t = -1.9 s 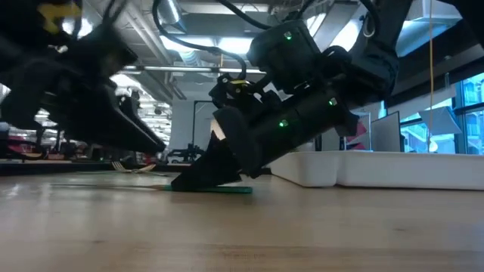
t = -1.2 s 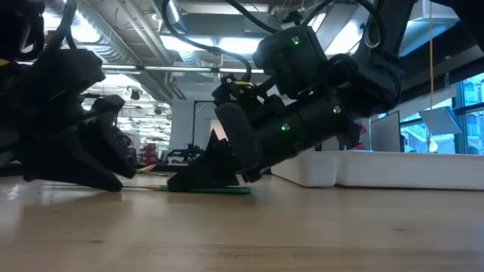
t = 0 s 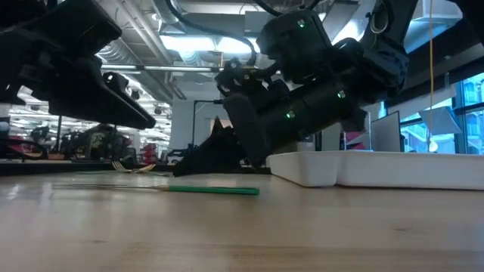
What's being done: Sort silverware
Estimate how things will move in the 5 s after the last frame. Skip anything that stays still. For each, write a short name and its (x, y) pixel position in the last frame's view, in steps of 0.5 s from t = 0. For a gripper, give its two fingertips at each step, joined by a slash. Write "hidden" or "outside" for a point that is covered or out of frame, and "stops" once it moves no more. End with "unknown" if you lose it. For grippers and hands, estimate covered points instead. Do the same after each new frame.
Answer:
gold knife with green handle: (156, 189) (156, 189) (156, 189) (156, 189) (170, 184) (169, 174) (169, 172) (178, 174) (192, 175) (275, 125) (346, 99)
left gripper: (150, 128)/(155, 122) (135, 138)/(140, 134) (154, 131)/(159, 127) (129, 188)/(146, 171) (135, 188)/(147, 175) (138, 188)/(148, 177) (139, 188)/(146, 180) (137, 187)/(143, 181) (134, 185)/(143, 180) (123, 152)/(129, 145) (111, 139)/(116, 135)
right gripper: (175, 176)/(173, 169) (157, 190)/(157, 184) (160, 190)/(159, 183) (162, 190)/(160, 182) (176, 187)/(172, 180) (168, 175)/(166, 169) (151, 160)/(149, 153) (165, 165)/(163, 158) (205, 187)/(202, 179) (290, 136)/(287, 128) (353, 105)/(348, 101)

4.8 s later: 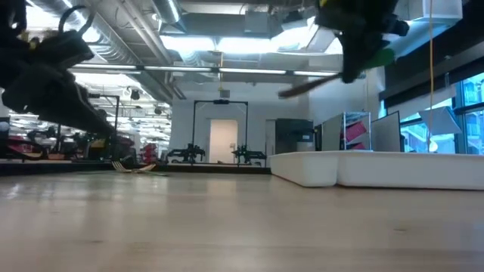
gold knife with green handle: (337, 76) (360, 134) hidden hidden hidden hidden hidden hidden hidden hidden hidden
gold fork with green handle: (139, 171) (139, 171) (139, 171) (139, 171) (139, 171) (142, 170) (156, 167) (170, 165) (187, 170) (205, 178) (220, 183)
left gripper: (110, 136)/(115, 131) (112, 144)/(116, 140) (112, 144)/(116, 141) (124, 139)/(130, 135) (130, 157)/(140, 154) (132, 169)/(144, 169) (147, 167)/(156, 165) (162, 164)/(168, 162) (163, 147)/(170, 143) (161, 127)/(170, 120) (156, 113)/(165, 105)
right gripper: (349, 82)/(344, 77) (359, 140)/(355, 138) (349, 156)/(345, 154) (337, 128)/(333, 125) (337, 111)/(333, 107) (341, 112)/(337, 107) (340, 111)/(337, 107) (340, 110)/(336, 106) (299, 128)/(294, 122) (247, 149)/(243, 143) (207, 169)/(201, 162)

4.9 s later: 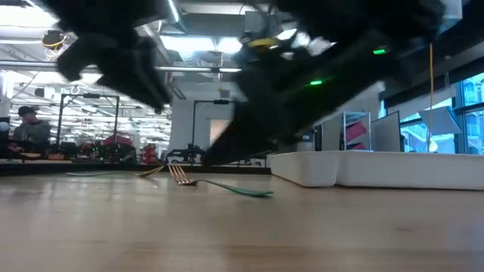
gold fork with green handle: (219, 184) (223, 183) (250, 161) (354, 81) (374, 104) hidden hidden hidden hidden hidden hidden
gold spoon with green handle: (116, 173) (116, 173) (116, 173) (116, 173) (116, 173) (116, 173) (116, 173) (116, 173) (136, 164) (156, 155) (193, 121)
left gripper: (160, 110)/(169, 102) (141, 122)/(148, 116) (123, 132)/(127, 126) (113, 129)/(117, 125) (113, 129)/(118, 124) (115, 132)/(120, 127) (117, 155)/(122, 148) (118, 178)/(123, 168) (140, 167)/(145, 160) (162, 156)/(167, 151) (200, 120)/(204, 117)
right gripper: (206, 166)/(201, 159) (207, 178)/(203, 171) (231, 167)/(226, 160) (332, 91)/(327, 86) (373, 125)/(368, 122) (360, 149)/(354, 147) (350, 127)/(340, 125) (340, 104)/(327, 102) outside outside outside

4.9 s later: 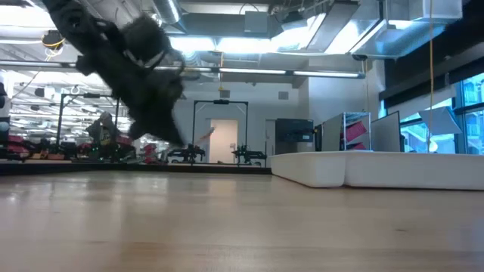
gold spoon with green handle: (172, 148) (253, 58) (292, 16) (292, 8) (292, 12) (296, 35) (312, 93) (322, 128) (323, 137) (325, 146) hidden
left gripper: (180, 147)/(185, 144) (256, 56)/(261, 51) (292, 11)/(296, 7) (288, 2)/(294, 0) (287, 3)/(293, 0) (269, 34)/(278, 26) (217, 79)/(228, 71) (185, 98)/(194, 92) (175, 103)/(183, 94) (166, 108)/(172, 97) (161, 109)/(166, 97)
right gripper: outside outside (339, 70)/(334, 53) (299, 48)/(286, 36) (293, 50)/(283, 41) (306, 72)/(299, 65) (323, 114)/(318, 108) (329, 137)/(324, 132) (326, 142)/(322, 139) (324, 146)/(319, 145) (326, 149)/(318, 147)

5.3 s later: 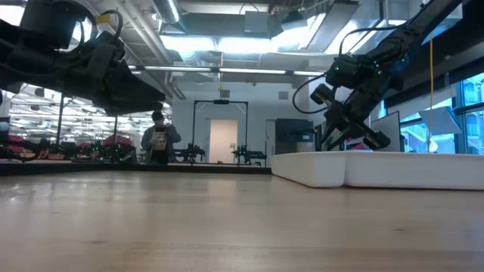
left gripper: (161, 109)/(166, 97) (162, 106)/(165, 93) (169, 82)/(170, 65) (169, 82)/(171, 66) (170, 82)/(172, 68) (156, 75)/(154, 62) (143, 76)/(139, 64) (136, 81)/(132, 69) stops
right gripper: (328, 150)/(318, 146) (312, 88)/(304, 69) (380, 60)/(367, 49) (388, 52)/(378, 43) (396, 44)/(389, 37) (400, 57)/(396, 47) (396, 67)/(392, 58) (388, 72)/(385, 66) (386, 74)/(382, 68) stops

